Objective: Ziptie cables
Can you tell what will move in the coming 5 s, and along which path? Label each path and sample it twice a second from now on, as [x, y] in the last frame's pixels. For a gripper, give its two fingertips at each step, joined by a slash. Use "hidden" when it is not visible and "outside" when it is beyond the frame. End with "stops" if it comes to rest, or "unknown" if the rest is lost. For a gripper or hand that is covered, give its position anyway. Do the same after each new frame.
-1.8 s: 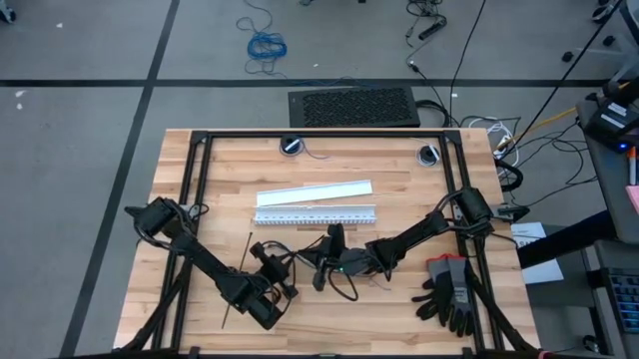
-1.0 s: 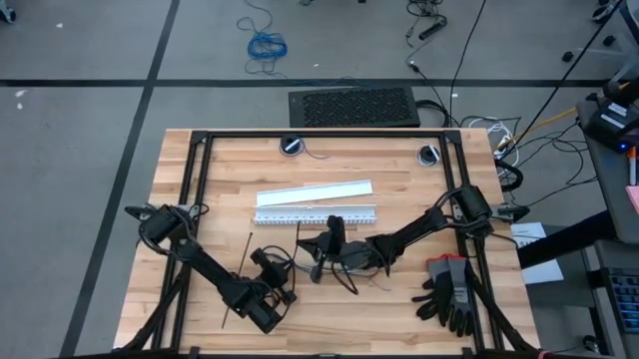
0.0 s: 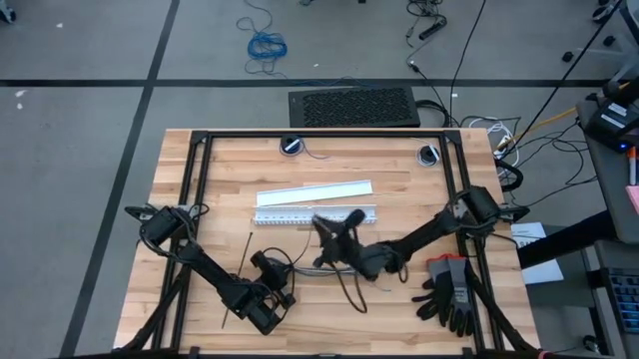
black zip tie: [307, 243] [314, 241] [319, 240] [316, 241] [313, 243] [308, 243] [304, 241] [311, 233] [316, 228] stops
robot's left gripper: [292, 266]/[293, 267] [294, 264]/[294, 264] [295, 261]/[296, 262] [295, 261]/[296, 262] [296, 264]/[297, 265] [296, 265]/[297, 266] [296, 267]/[297, 267] [291, 262]/[297, 272] [279, 252]/[286, 261] [240, 241]/[249, 248] [229, 269]/[238, 276]
robot's right gripper: [312, 217]/[314, 214] [315, 272]/[320, 261] [295, 261]/[298, 254] [294, 255]/[294, 254] [295, 254]/[295, 254] [293, 250]/[293, 250] [293, 246]/[293, 246] [298, 242]/[301, 235] [322, 232]/[331, 220] [321, 278]/[324, 266] [321, 281]/[324, 269]

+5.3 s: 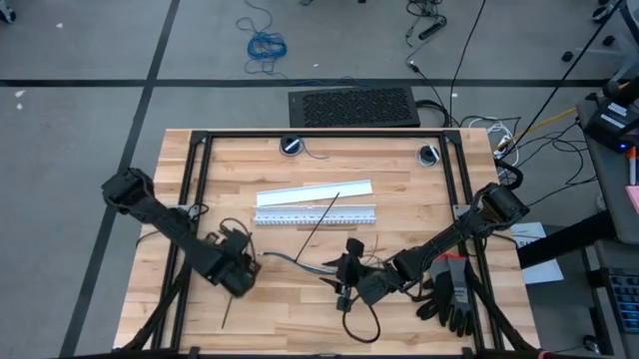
black zip tie: [237, 280] [237, 280] [237, 280] [237, 280] [224, 274] [229, 279] [228, 279] [228, 278] [228, 278] [233, 280] [249, 279]
robot's left gripper: [238, 248]/[247, 254] [247, 233]/[256, 239] [250, 225]/[257, 230] [250, 231]/[256, 235] [251, 230]/[252, 231] [272, 229]/[273, 229] [241, 251]/[244, 254] [218, 277]/[226, 282] [224, 284]/[231, 289] [230, 288]/[230, 288] [250, 280]/[250, 280]

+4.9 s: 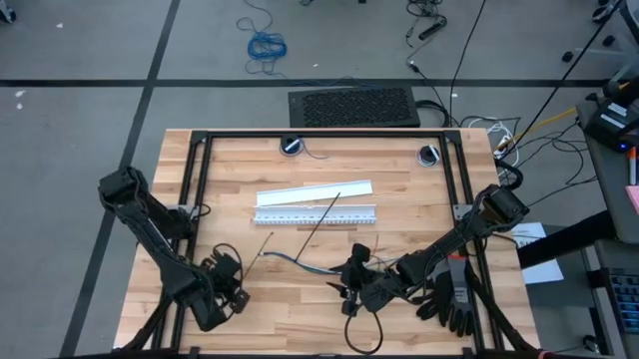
black zip tie: [243, 276] [274, 289] [280, 293] [285, 283] [292, 267] [291, 264] [293, 260] [283, 256] stops
robot's left gripper: [244, 281]/[244, 281] [277, 289]/[277, 289] [284, 294]/[284, 294] [293, 275]/[293, 275] [297, 266]/[297, 266] [297, 259]/[297, 259] [298, 254]/[298, 254] [293, 247]/[293, 247] [294, 239]/[294, 239] stops
robot's right gripper: [326, 281]/[329, 270] [321, 310]/[321, 295] [325, 314]/[324, 299] [320, 288]/[322, 275] [331, 268]/[335, 260] [337, 264]/[341, 258] [325, 280]/[328, 273] [344, 256]/[348, 252] [305, 245]/[310, 239] [304, 232]/[311, 226] [306, 228]/[312, 223]

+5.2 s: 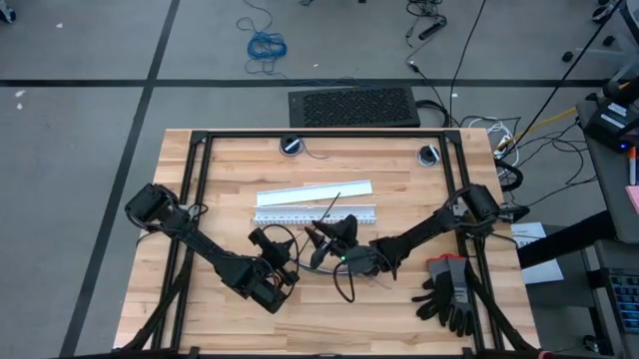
black zip tie: [283, 252] [283, 252] [300, 284] [318, 316] [332, 341] [332, 340] [332, 340] [332, 340] [331, 344] [331, 350] [336, 348]
robot's left gripper: [294, 239]/[294, 239] [294, 239]/[294, 239] [285, 261]/[286, 263] [296, 326]/[294, 335] [327, 335]/[323, 344] [335, 335]/[331, 342] [331, 342]/[330, 343] [333, 338]/[333, 338] [325, 348]/[325, 348] [329, 343]/[320, 352] [339, 339]/[330, 350]
robot's right gripper: [306, 225]/[311, 220] [308, 222]/[308, 222] [305, 247]/[305, 247] [329, 329]/[329, 329] [339, 339]/[339, 339] [339, 338]/[339, 338] [339, 338]/[339, 338] [315, 308]/[314, 305] [331, 336]/[331, 336] [343, 351]/[343, 351] [344, 351]/[344, 351]

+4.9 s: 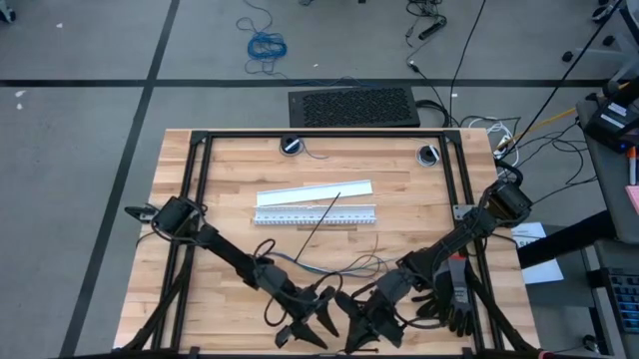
black zip tie: [338, 352] [333, 346] [332, 343] [333, 336] [335, 327] stops
robot's left gripper: [338, 338]/[328, 349] [339, 340]/[331, 350] [337, 342]/[337, 342] [338, 338]/[338, 338] [340, 315]/[340, 315] [343, 306]/[343, 306] stops
robot's right gripper: [347, 354]/[347, 354] [340, 345]/[340, 345] [339, 344]/[339, 344] [330, 332]/[327, 327] [359, 300]/[362, 286] [337, 309]/[340, 298] [339, 306]/[341, 297] [336, 302]/[338, 295] [334, 300]/[334, 300] [335, 304]/[335, 300] [335, 305]/[336, 301]

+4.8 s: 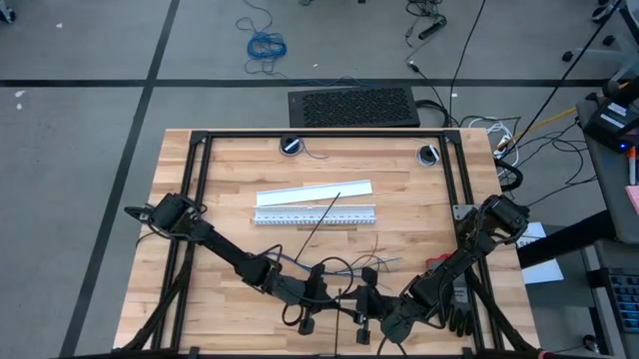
black zip tie: [316, 227] [316, 227] [316, 227] [316, 227] [313, 226] [309, 226] [304, 232] [304, 236] [305, 239] [307, 243] [308, 244]
black zip tie: [337, 325] [337, 323] [344, 285] [344, 259] [343, 260] [341, 262] [336, 264] [336, 272] [336, 281] [334, 290] [333, 294]
bundle of coloured wires: [327, 269] [327, 269] [327, 269] [327, 269] [327, 269] [327, 271] [326, 278] [326, 282] [327, 285] stops
robot's left gripper: [341, 306]/[341, 306] [341, 306]/[341, 306] [313, 279]/[313, 286] [306, 263]/[305, 270] [305, 260]/[304, 266] [300, 265]/[300, 265] [303, 274]/[303, 274] [304, 274]/[304, 276] [306, 269]/[306, 280] [322, 260]/[325, 272] [332, 260]/[334, 268]
robot's right gripper: [335, 307]/[336, 299] [336, 300]/[336, 299] [342, 274]/[342, 274] [342, 249]/[342, 249] [341, 250]/[341, 250] [340, 251]/[340, 251] [331, 241]/[331, 241] [338, 246]/[338, 246] [330, 260]/[330, 260] [329, 272]/[329, 272] [329, 272]/[329, 272]

